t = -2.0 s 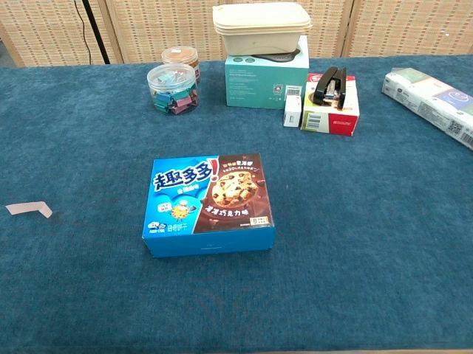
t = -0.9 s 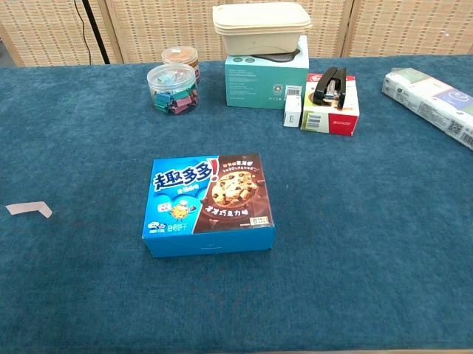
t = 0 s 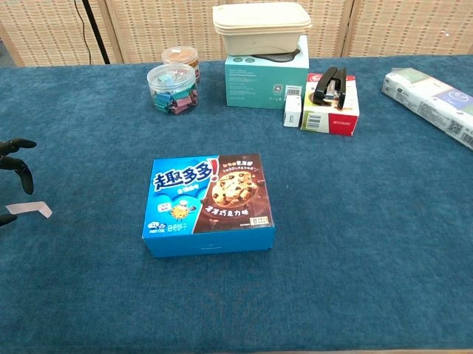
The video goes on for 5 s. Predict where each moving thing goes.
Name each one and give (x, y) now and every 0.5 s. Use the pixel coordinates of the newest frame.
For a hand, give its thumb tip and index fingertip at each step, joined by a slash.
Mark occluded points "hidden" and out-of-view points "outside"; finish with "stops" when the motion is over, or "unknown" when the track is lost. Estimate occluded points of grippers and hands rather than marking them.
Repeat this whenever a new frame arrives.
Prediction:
pink sticky note: (30, 208) (30, 208) (31, 209) (30, 210) (28, 206) (35, 183) (95, 149) (151, 164) (171, 182) (170, 183) (177, 182)
left robot hand: (16, 217)/(30, 192) (18, 212)/(27, 198) (17, 209)/(20, 203) (15, 208)/(15, 204) (14, 199)/(13, 196) (22, 175)/(21, 171) (83, 136)/(84, 133) (140, 147)/(143, 144) (163, 163)/(169, 159) (173, 166)/(195, 150) (189, 156)/(237, 113)

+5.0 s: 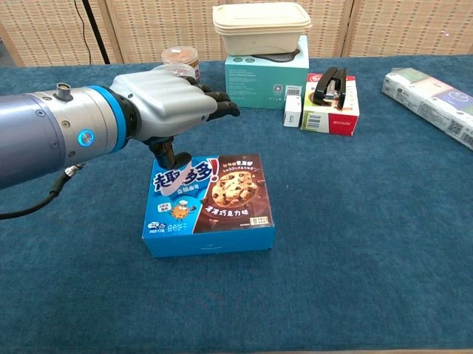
pink sticky note: (177, 182) (177, 182) (177, 182) (177, 182) (177, 182) (177, 182) (177, 183) (184, 185) stops
left robot hand: (189, 156)/(237, 113) (117, 116)/(164, 54) (11, 89)/(52, 16) outside outside outside outside outside outside outside outside
right robot hand: outside outside outside (423, 159)/(370, 124) (277, 140)/(240, 141) (204, 142)/(178, 152) (189, 161)/(170, 174) (201, 174)/(184, 186) (208, 175)/(191, 187) (208, 184)/(190, 197) (202, 175)/(184, 188)

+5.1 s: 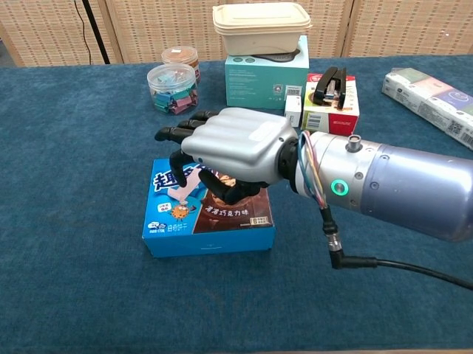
pink sticky note: (186, 187) (180, 191) (177, 196) (174, 201) stops
right robot hand: (201, 173)/(183, 185) (192, 186)/(174, 199) (191, 194)/(173, 206) (190, 199)/(174, 210) (184, 198)/(173, 211) (176, 195)/(171, 212) (171, 191)/(165, 207) (168, 195)/(155, 206) (168, 198)/(156, 209) (175, 197)/(162, 209) (180, 202)/(170, 215)

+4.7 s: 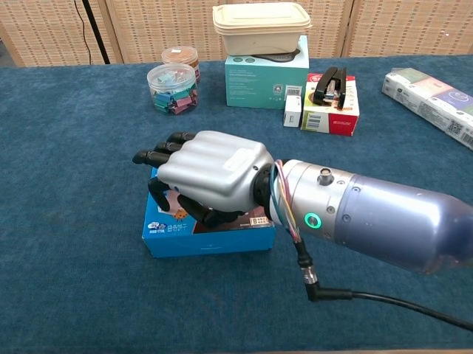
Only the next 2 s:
right robot hand: (180, 198)/(166, 210) (181, 205)/(172, 218) (177, 192)/(168, 207) (180, 195)/(173, 209) (181, 202)/(176, 216)

